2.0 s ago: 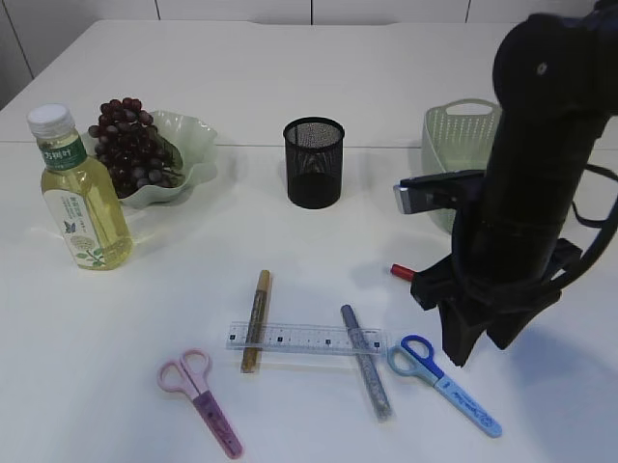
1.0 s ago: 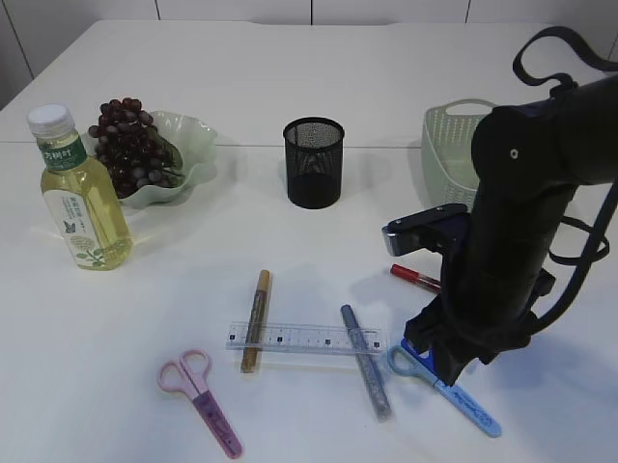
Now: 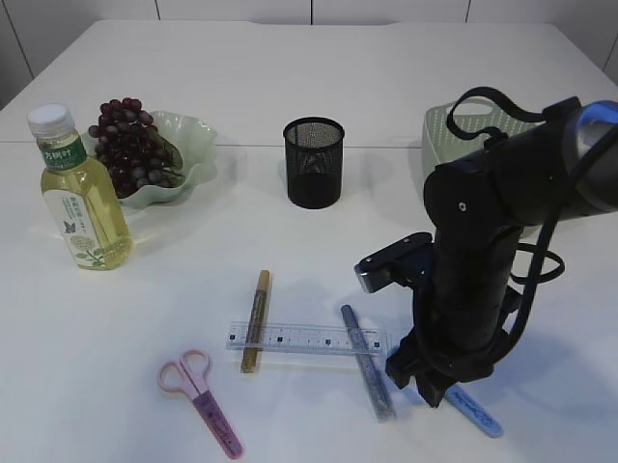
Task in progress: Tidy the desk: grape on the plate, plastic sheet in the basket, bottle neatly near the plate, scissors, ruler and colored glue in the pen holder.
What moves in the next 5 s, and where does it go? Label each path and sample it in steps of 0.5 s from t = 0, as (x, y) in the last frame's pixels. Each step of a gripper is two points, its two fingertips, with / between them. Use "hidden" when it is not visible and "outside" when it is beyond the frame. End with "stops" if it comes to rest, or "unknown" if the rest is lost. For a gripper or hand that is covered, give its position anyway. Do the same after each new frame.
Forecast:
blue scissors: (443, 384) (443, 384) (443, 384) (443, 384) (443, 385) (443, 390) (454, 403) (461, 410) (459, 390) (456, 360) (401, 239)
robot's right gripper: (430, 399)/(460, 376) (425, 393)/(454, 371) (422, 392)/(451, 370) (422, 392)/(451, 370) (424, 400)/(453, 378) (431, 396)/(447, 385) (443, 408)/(459, 397) (453, 418)/(468, 406) (449, 406)/(465, 395) (449, 373)/(466, 363) (392, 253)/(409, 245)

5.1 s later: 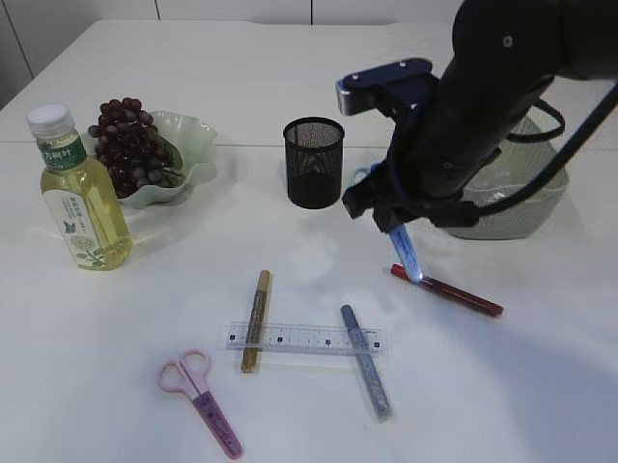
blue scissors: (391, 218) (346, 126) (309, 34) (311, 46) (307, 70) (307, 105) (311, 146) (312, 153) (312, 153) (312, 153) hidden
robot's right gripper: (383, 232)/(401, 224) (339, 137)/(356, 130) (303, 34)/(321, 28) (310, 44)/(326, 39) (300, 75)/(315, 70) (300, 82)/(314, 77) (300, 103)/(325, 94) (314, 71)/(343, 62) (349, 127)/(380, 124) (359, 152)/(391, 149) (264, 197)/(300, 190)

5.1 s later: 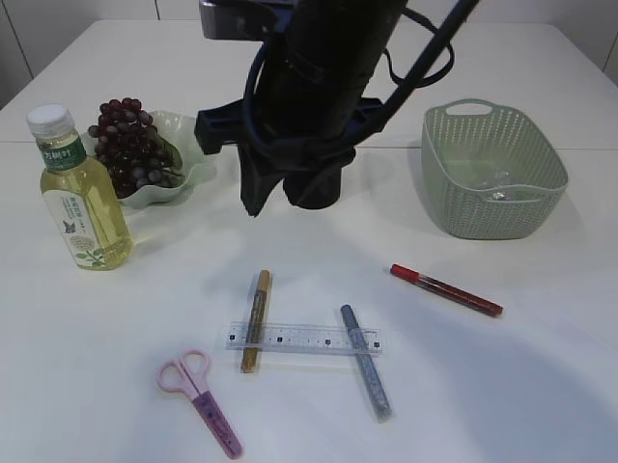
robot's right gripper: (253, 204)/(290, 196) (196, 324)/(234, 308) (177, 412)/(214, 388) (172, 396)/(211, 372) (173, 399)/(212, 375) (181, 398)/(218, 376) (189, 413)/(225, 391) (189, 417)/(225, 394) (188, 418)/(225, 395) (187, 421)/(224, 398) (192, 417)/(228, 395)

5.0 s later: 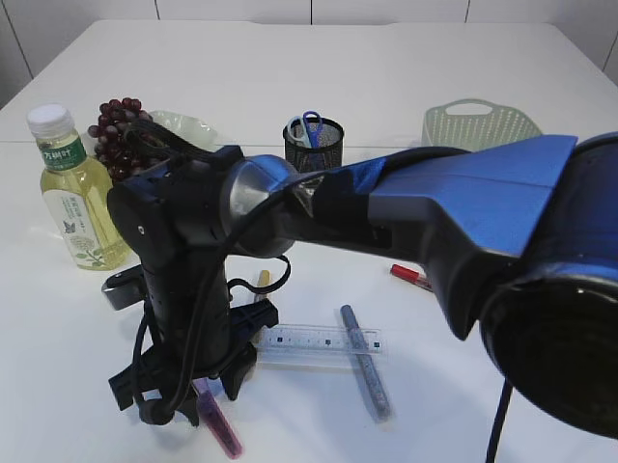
pink scissors: (201, 401) (201, 401) (201, 401) (201, 401) (201, 402) (201, 403) (192, 404) (172, 372) (154, 293) (136, 213) (181, 152)
robot's right gripper: (192, 417)/(228, 395) (187, 427)/(222, 403) (188, 429)/(223, 405) (187, 428)/(223, 404) (197, 422)/(215, 409) (197, 422)/(215, 410) (192, 415)/(210, 403) (168, 418)/(187, 404) (169, 355)/(186, 339) (148, 234)/(166, 218) (196, 172)/(211, 158)

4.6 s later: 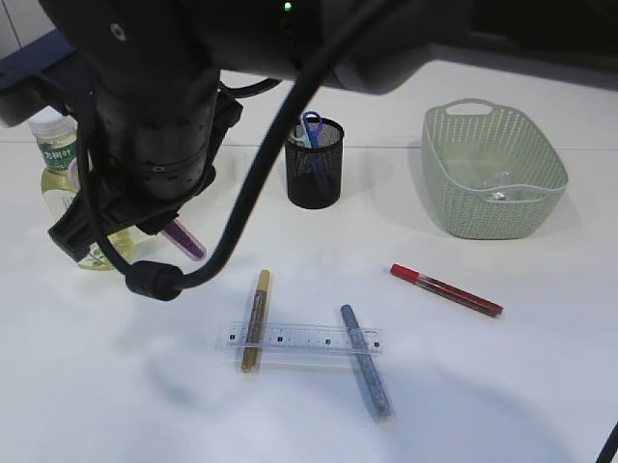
pink scissors: (134, 204) (188, 145) (241, 87) (287, 39) (304, 31) (300, 56) (296, 82) (306, 84) (315, 87) (315, 95) (314, 121)
robot's right gripper: (149, 224)/(166, 208) (206, 164)/(221, 151) (270, 109)/(284, 99) (289, 50)/(303, 42) (303, 51)/(316, 44) (290, 69)/(302, 62) (295, 95)/(307, 88) (310, 91)/(322, 85) (313, 99)/(325, 93) (314, 105)/(325, 99) (316, 113)/(328, 107)

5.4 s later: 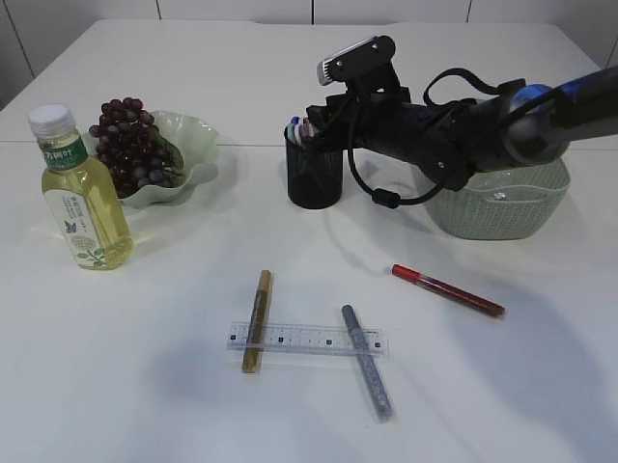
robot's right gripper: (313, 115)/(330, 105) (340, 93)/(360, 85) (373, 104)/(397, 98) (343, 217)/(388, 192) (317, 248)/(326, 204) (312, 296)/(312, 253) (288, 303)/(293, 262) (288, 320)/(292, 282) (289, 343)/(296, 297) (301, 352)/(306, 307) (302, 354)/(306, 311)

